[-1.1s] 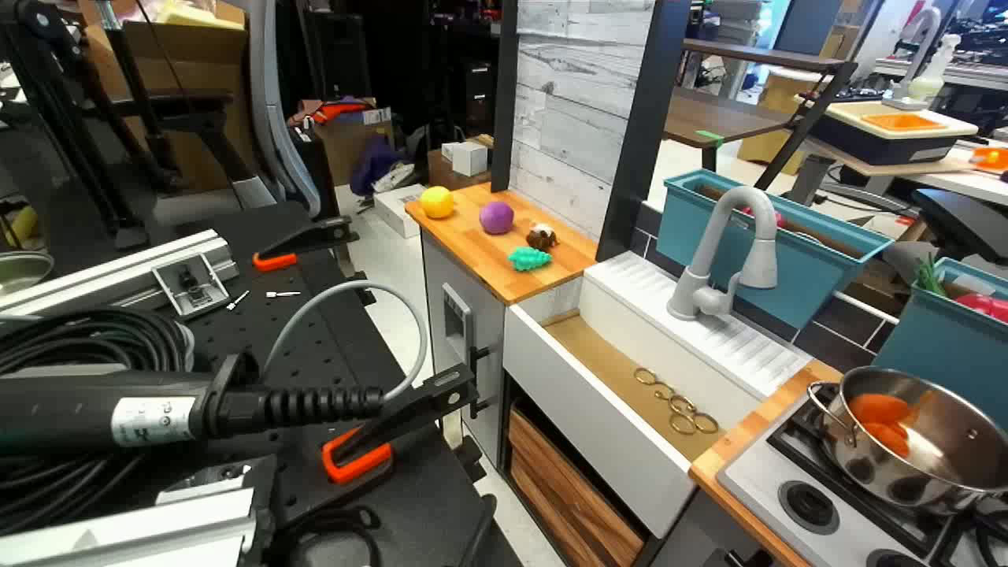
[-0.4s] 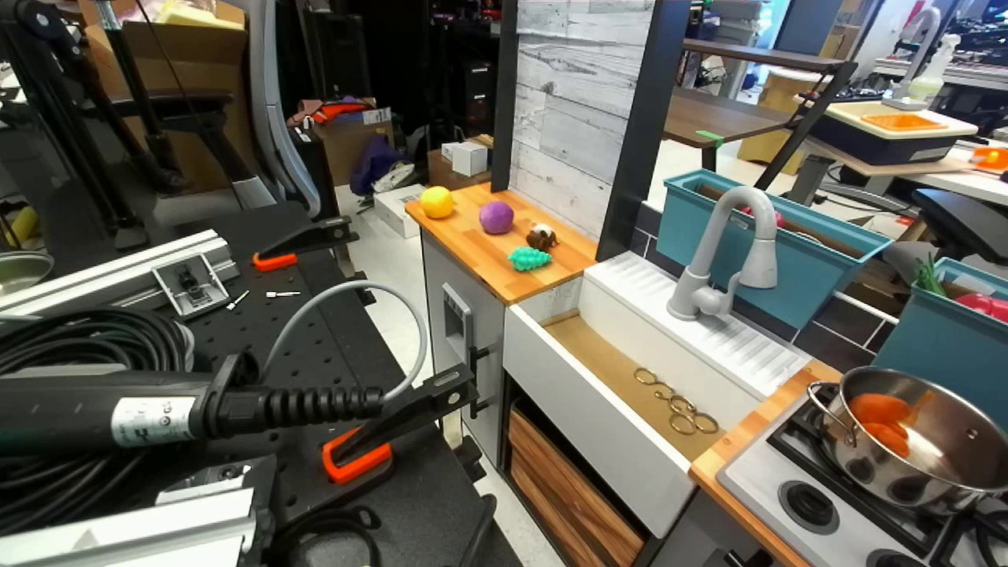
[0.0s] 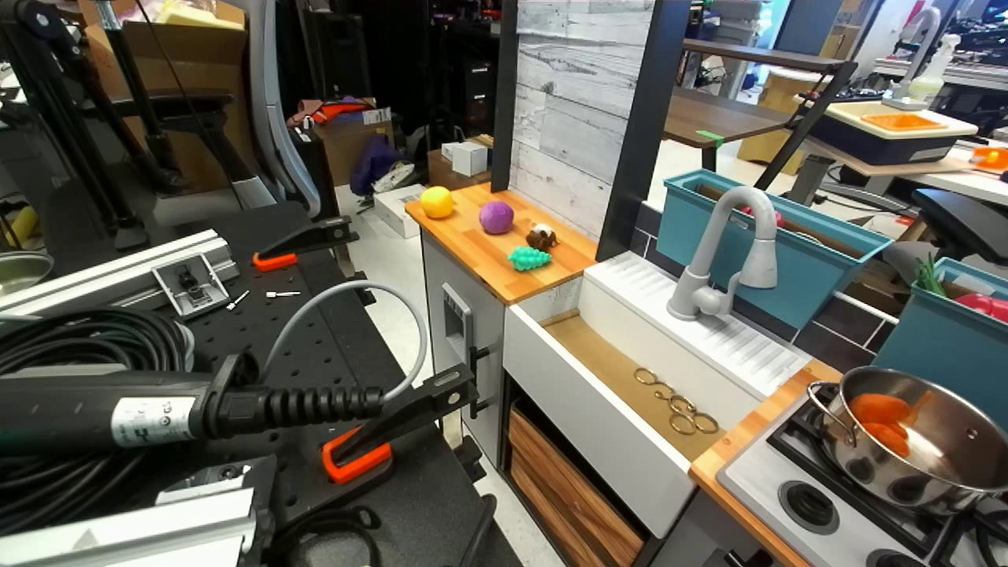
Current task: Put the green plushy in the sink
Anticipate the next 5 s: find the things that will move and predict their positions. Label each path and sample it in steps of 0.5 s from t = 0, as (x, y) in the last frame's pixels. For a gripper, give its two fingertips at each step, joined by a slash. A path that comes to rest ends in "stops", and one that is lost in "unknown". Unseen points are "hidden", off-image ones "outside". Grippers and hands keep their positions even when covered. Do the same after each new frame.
green toy grapes: (529, 258) (529, 258) (529, 258) (529, 258) (529, 258) (529, 258) (532, 257) (540, 250) (549, 241) (552, 271) (575, 308)
gripper: outside outside (464, 67)/(450, 64) (503, 191)/(508, 177) (502, 239)/(521, 222) (507, 261)/(526, 246) (512, 262)/(525, 252) (512, 259)/(519, 255) (534, 238)/(542, 234) (520, 268)/(531, 267) (544, 314)/(558, 313)

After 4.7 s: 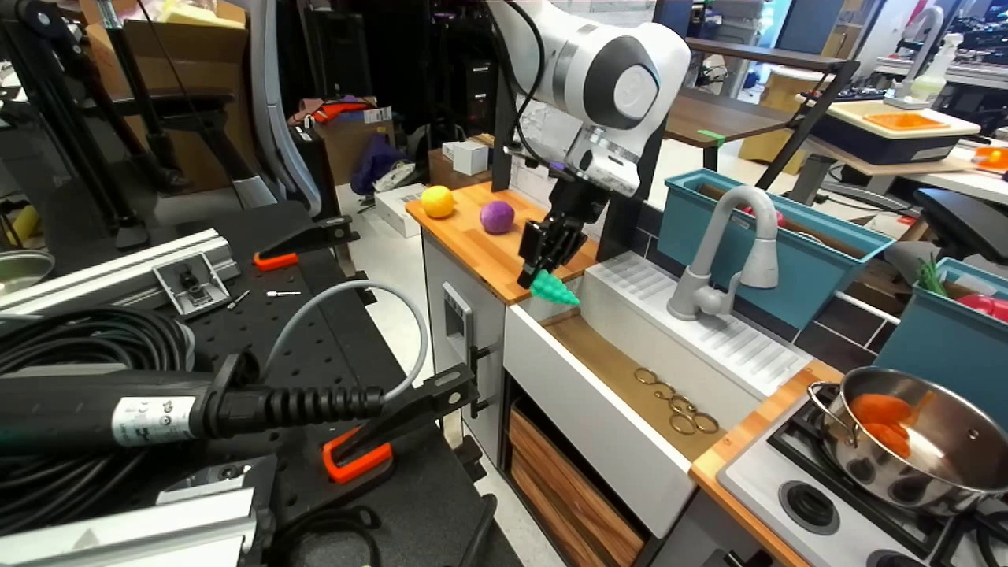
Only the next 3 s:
green toy grapes: (551, 288) (587, 318) (600, 335) (611, 352) (621, 366) (622, 362) (624, 358)
gripper: (522, 286)/(535, 286) (557, 317)/(571, 315) (574, 341)/(587, 336) (578, 366)/(590, 358) (571, 366)/(598, 348) (568, 310)/(588, 290) (546, 211)/(550, 190)

